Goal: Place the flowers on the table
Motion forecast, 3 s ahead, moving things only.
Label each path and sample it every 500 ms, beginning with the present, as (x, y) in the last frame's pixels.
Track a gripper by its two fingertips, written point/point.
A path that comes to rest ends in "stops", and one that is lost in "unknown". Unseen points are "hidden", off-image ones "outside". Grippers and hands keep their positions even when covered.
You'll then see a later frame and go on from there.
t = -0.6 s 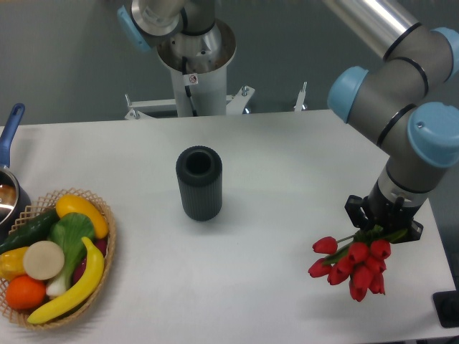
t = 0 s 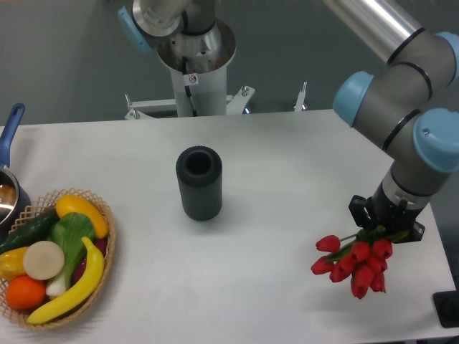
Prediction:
red tulip bouquet: (364, 249) (359, 252) (352, 255) (337, 260) (300, 265) (291, 265) (291, 265)
gripper: (374, 241)/(371, 239) (367, 244)/(364, 243) (366, 244)/(363, 243) (346, 253)/(343, 252) (305, 256)/(292, 248) (326, 265)/(289, 244) (381, 246)/(339, 226)

